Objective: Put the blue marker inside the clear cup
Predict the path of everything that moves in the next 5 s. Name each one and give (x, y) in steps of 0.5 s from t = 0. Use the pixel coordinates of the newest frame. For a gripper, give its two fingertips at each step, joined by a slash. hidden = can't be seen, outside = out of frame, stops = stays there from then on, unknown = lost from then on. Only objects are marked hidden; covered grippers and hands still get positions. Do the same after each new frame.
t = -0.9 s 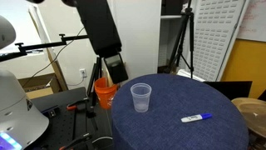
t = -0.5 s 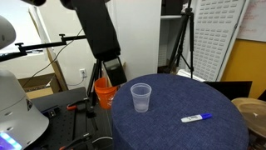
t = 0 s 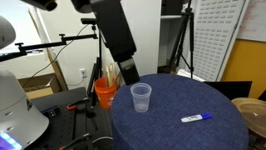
blue-capped white marker: (197, 118) (197, 118) (197, 118) (197, 118) (197, 118) (197, 118) (197, 118) (197, 118) (197, 118) (201, 120) (208, 112)
gripper: (134, 81)/(125, 67) (159, 96)/(143, 80) (180, 107)/(162, 88) (190, 120)/(172, 97) (189, 122)/(173, 102) (188, 123)/(174, 105) (198, 124)/(182, 107) (205, 124)/(188, 109) (205, 126)/(193, 115) (204, 122)/(201, 119) (212, 115)/(209, 113)

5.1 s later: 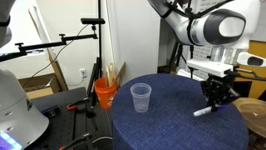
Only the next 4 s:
blue-capped white marker: (210, 110) (200, 92) (180, 81) (162, 75) (152, 73) (151, 75) (148, 79) (145, 87) (141, 94)
gripper: (214, 111)/(210, 108) (209, 91)/(205, 89) (184, 81)/(180, 80) (163, 75)/(161, 74) (156, 66)/(154, 65) (155, 70)/(153, 69) (151, 79)/(149, 77) (152, 82)/(147, 79) (155, 82)/(143, 75)

